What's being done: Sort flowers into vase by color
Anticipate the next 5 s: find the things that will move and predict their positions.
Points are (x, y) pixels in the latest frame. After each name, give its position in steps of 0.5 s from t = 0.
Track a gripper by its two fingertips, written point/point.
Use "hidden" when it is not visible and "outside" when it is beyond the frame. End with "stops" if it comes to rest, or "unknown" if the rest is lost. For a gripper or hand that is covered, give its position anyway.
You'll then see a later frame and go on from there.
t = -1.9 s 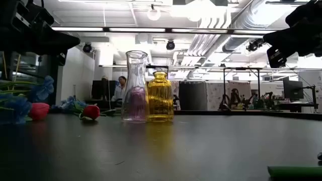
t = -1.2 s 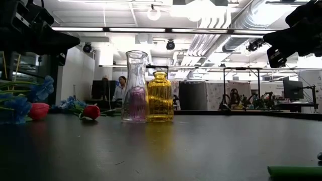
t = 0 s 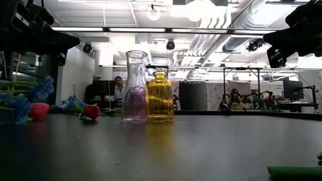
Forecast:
left gripper: (80, 41)/(76, 42) (80, 41)/(76, 42) (80, 41)/(76, 42) (80, 41)/(76, 42) (80, 41)/(76, 42) (80, 41)/(76, 42) (80, 41)/(76, 42) (77, 19)/(74, 21) outside outside outside

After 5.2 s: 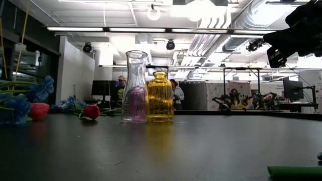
blue flower bunch: (19, 101) (19, 101) (19, 101) (20, 101) (24, 103) (32, 83) hidden (141, 21) (137, 22) (142, 29) (146, 34)
left gripper: outside outside outside outside outside outside outside (148, 4)/(143, 3) (144, 19)/(139, 21) (142, 14)/(135, 28) outside

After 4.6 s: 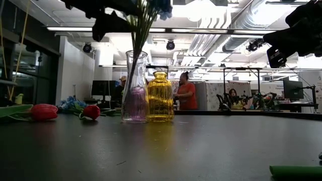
blue flower bunch: (144, 31) (147, 35) (148, 37) stops
left gripper: (142, 13)/(134, 29) outside outside (107, 3)/(101, 2) (94, 11)/(86, 4) (80, 19)/(71, 6) (72, 23)/(65, 8) (73, 23)/(65, 9) (74, 24)/(65, 9) (78, 20)/(68, 7) (83, 14)/(71, 3)
right gripper: (263, 37)/(266, 40) (263, 37)/(266, 40) (261, 37)/(264, 40) (255, 19)/(259, 21) outside outside outside outside outside outside outside

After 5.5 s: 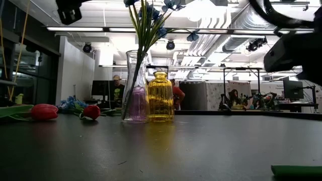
blue flower bunch: hidden (315, 148) (311, 145) (305, 133) (298, 122) (294, 115) hidden hidden hidden hidden hidden

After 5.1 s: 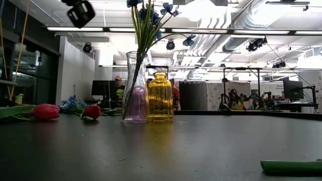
blue flower bunch: (148, 39) (146, 39) (144, 39) (146, 41) (145, 41) (144, 41) (144, 40) (144, 40) (144, 40) (143, 40) (141, 40)
blue flower bunch: hidden hidden hidden hidden hidden (174, 8) hidden hidden (157, 8) (153, 16) (149, 26)
left gripper: outside outside (160, 45)/(149, 46) (157, 31)/(149, 33) (157, 22)/(150, 24) (156, 15)/(151, 17) stops
right gripper: outside outside outside outside outside outside outside outside (149, 3)/(152, 5) (147, 15)/(150, 17) (143, 30)/(146, 32)

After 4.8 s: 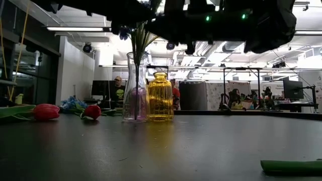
blue flower bunch: (142, 40) (140, 40) (140, 40) (138, 41) (136, 41) stops
blue flower bunch: (150, 24) (148, 29) (147, 31) (147, 32) (147, 32) stops
left gripper: (155, 15)/(151, 16) (155, 15)/(151, 16) (155, 15)/(151, 16) outside outside outside (89, 73)/(101, 33) (89, 89)/(101, 64) (87, 107)/(100, 101) (86, 110)/(96, 106) (86, 113)/(93, 111)
right gripper: (144, 27)/(147, 28) (143, 33)/(147, 36) (148, 31)/(154, 34) (160, 24)/(169, 19) (171, 16)/(183, 3) outside outside outside (202, 39)/(195, 30) (205, 46)/(198, 37) (207, 52)/(200, 44)

